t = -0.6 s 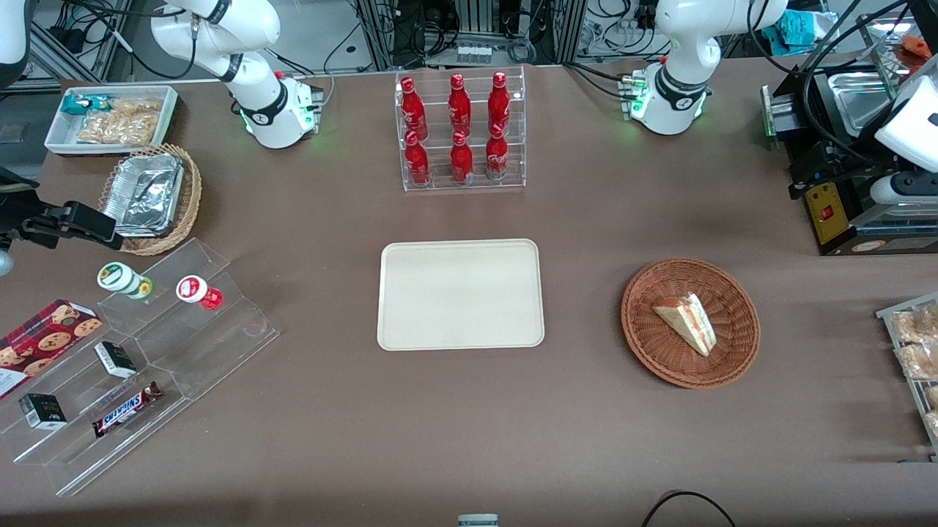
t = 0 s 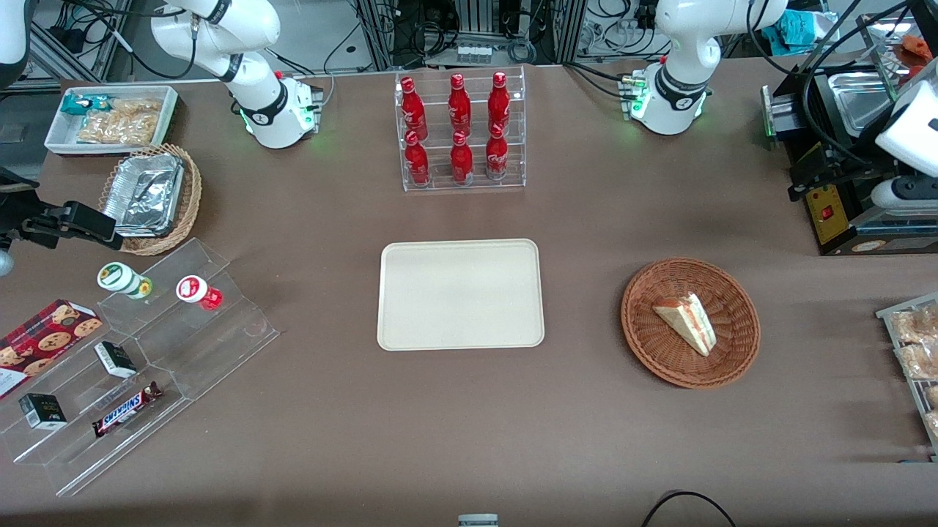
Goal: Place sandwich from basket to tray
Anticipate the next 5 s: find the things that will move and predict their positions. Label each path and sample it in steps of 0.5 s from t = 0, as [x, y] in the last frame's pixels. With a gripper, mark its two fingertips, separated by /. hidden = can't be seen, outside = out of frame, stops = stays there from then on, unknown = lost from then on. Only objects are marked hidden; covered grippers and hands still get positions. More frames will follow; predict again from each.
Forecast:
wrapped triangular sandwich: [686, 322] [686, 322] [686, 322] [686, 322] [686, 322] [681, 322] [639, 319] [531, 307] [484, 302] [471, 302] [471, 302]
gripper: [793, 197]/[854, 195] [760, 242]/[805, 220] [728, 299]/[759, 267] [688, 324]/[712, 291] [677, 319]/[699, 289] [676, 319]/[688, 301] [639, 309]/[649, 300] [511, 283]/[524, 279] [471, 278]/[484, 276] [466, 285]/[480, 283] [455, 288]/[485, 284]

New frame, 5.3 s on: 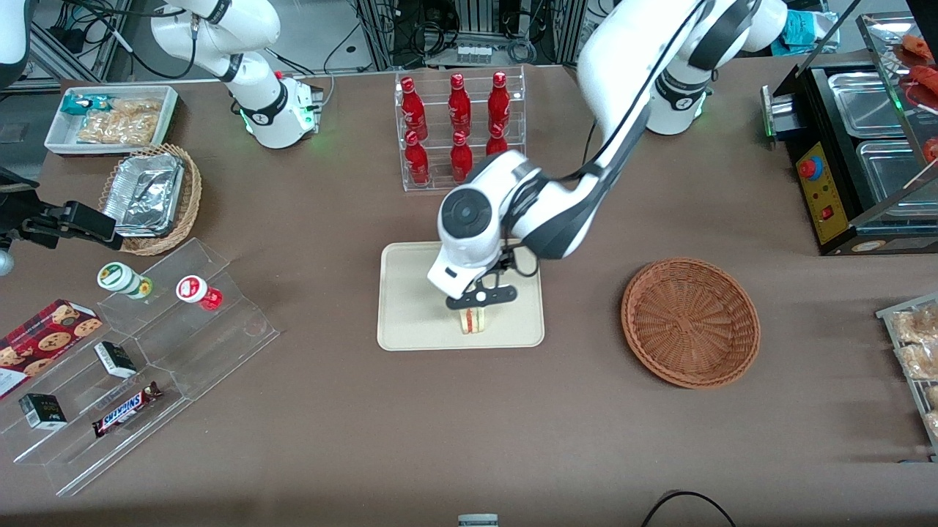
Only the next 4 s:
gripper: [459, 278]/[500, 271] [568, 258]/[619, 250] [673, 223]/[730, 216] [736, 198]/[796, 191] [758, 201]/[818, 192] [766, 204]/[825, 197] [771, 205]/[831, 199] [783, 203]/[846, 198] [785, 203]/[849, 199]

